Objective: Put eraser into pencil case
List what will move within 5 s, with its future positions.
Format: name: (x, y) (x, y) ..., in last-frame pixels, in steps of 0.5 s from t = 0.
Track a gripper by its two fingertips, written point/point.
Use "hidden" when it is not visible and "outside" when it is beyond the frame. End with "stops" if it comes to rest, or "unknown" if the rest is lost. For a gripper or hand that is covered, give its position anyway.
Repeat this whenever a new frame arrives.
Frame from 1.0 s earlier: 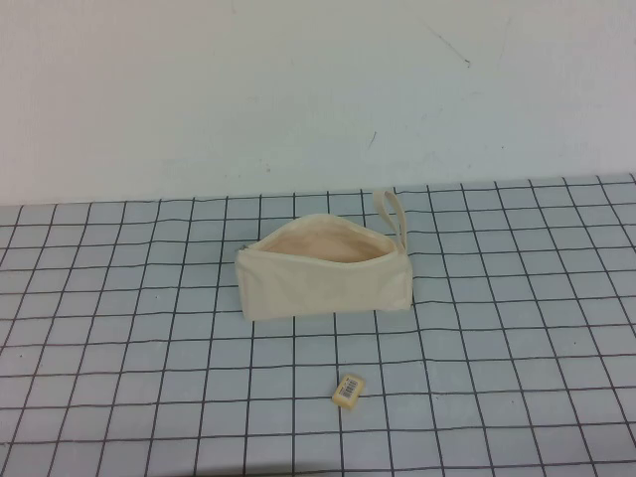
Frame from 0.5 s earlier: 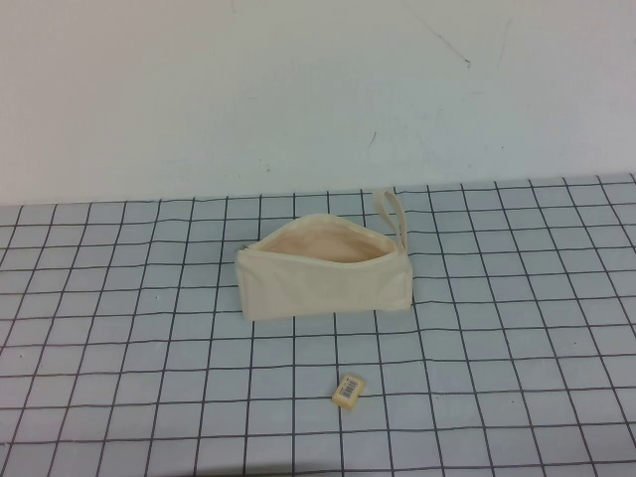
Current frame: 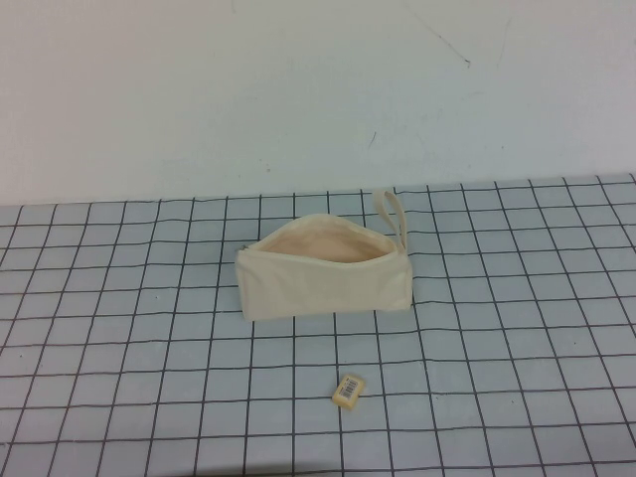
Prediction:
small yellow eraser: (349, 391) (349, 391) (349, 391) (349, 391) (349, 391) (349, 391) (349, 391) hidden hidden (285, 197) hidden
robot's right gripper: outside outside outside outside outside (522, 373)/(526, 368) (367, 405)/(388, 364) (345, 408)/(368, 370) (345, 403)/(359, 382) (280, 210)/(298, 186) (279, 199)/(306, 172)

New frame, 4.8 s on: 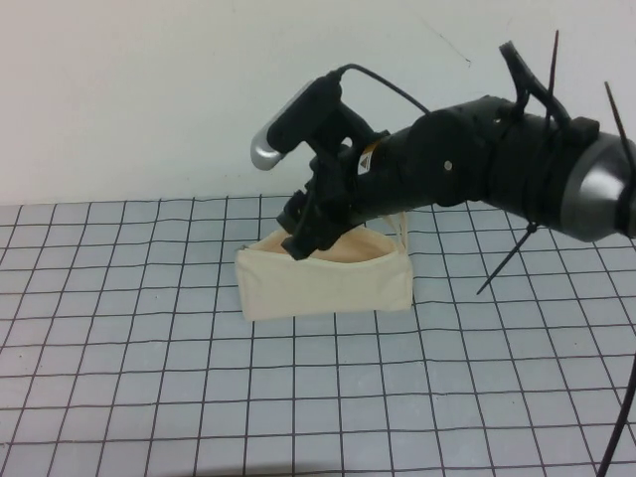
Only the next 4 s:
robot's right gripper: (287, 221)/(311, 193) (338, 122)/(341, 119) (587, 88)/(588, 87) outside outside outside outside outside outside

